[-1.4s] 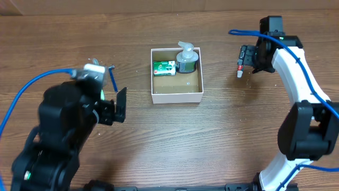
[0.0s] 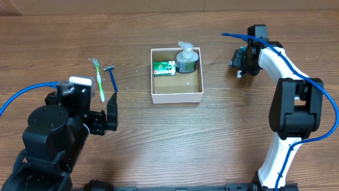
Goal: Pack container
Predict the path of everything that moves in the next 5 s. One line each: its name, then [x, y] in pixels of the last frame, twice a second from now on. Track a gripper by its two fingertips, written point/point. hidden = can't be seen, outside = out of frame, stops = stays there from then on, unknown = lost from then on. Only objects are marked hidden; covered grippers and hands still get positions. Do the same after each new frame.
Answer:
teal and red toothpaste tube: [242, 62] [243, 62] [245, 63] [248, 58] [208, 55] [173, 59] [172, 71] [171, 83] [173, 88] [174, 93] [174, 93]
robot's right gripper: [234, 63]/[247, 69] [238, 68]/[247, 71] [244, 70]/[247, 71] [248, 63]/[250, 64] [224, 39]/[226, 39] [183, 73]/[184, 72] [180, 81]/[180, 80] [181, 87]/[182, 86] [185, 92]/[188, 78] [181, 70]/[189, 55] [195, 71]/[213, 58]

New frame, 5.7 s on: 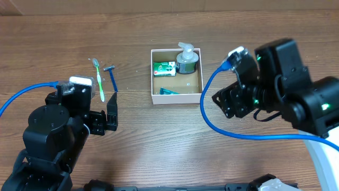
robot's left gripper: [77, 89]/[115, 94] [77, 89]/[115, 94] [77, 89]/[115, 94] [77, 88]/[116, 93] [78, 75]/[114, 76] [70, 69]/[101, 61] [89, 76]/[114, 69] [103, 85]/[125, 77] [109, 84]/[128, 76] [110, 82]/[126, 77] [114, 80]/[123, 76]
robot's right gripper: [215, 101]/[235, 88] [214, 112]/[242, 97] stops

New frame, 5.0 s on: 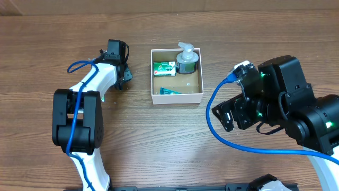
blue razor: [118, 77] [119, 77] [119, 77] [117, 73] hidden hidden [171, 90] stops
robot's left gripper: [114, 79]/[123, 76] [117, 78]/[120, 77] [118, 78]/[119, 77] [113, 66]/[114, 66] [162, 59]/[162, 61] [174, 75]/[174, 76] [175, 77]/[174, 88] [168, 42]/[182, 69] [90, 44]/[123, 45] [74, 74]/[100, 60] [84, 84]/[105, 71]

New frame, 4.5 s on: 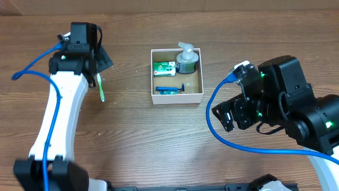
green and white toothbrush: [99, 80] [99, 80] [99, 80] [99, 79] [102, 78] [103, 78] [107, 73] [115, 61] [145, 60] [181, 70] [179, 82]
robot's left gripper: [74, 74]/[100, 60] [84, 84]/[105, 71] [87, 82]/[107, 72] [95, 82]/[108, 76] [101, 79]/[106, 77] [103, 78]/[104, 77] [103, 78]/[103, 77] [104, 56]/[105, 55] [156, 56]/[156, 57] [180, 71]/[180, 71] [178, 81]/[178, 82]

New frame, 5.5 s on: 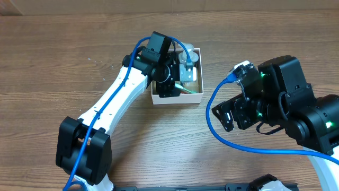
robot's left gripper: [179, 65]/[181, 91] [164, 53]/[185, 79] [162, 57]/[184, 81] [139, 61]/[167, 86] [89, 106]/[122, 113] [93, 116]/[123, 119] [97, 119]/[125, 121] stops

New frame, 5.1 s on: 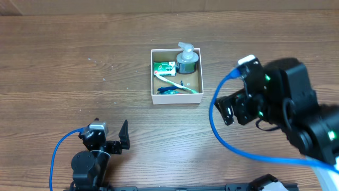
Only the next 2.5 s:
robot's right gripper: [215, 103]/[244, 88] [224, 120]/[253, 102] [219, 125]/[246, 107] [215, 131]/[240, 114] [211, 128]/[235, 112] [212, 127]/[236, 112]

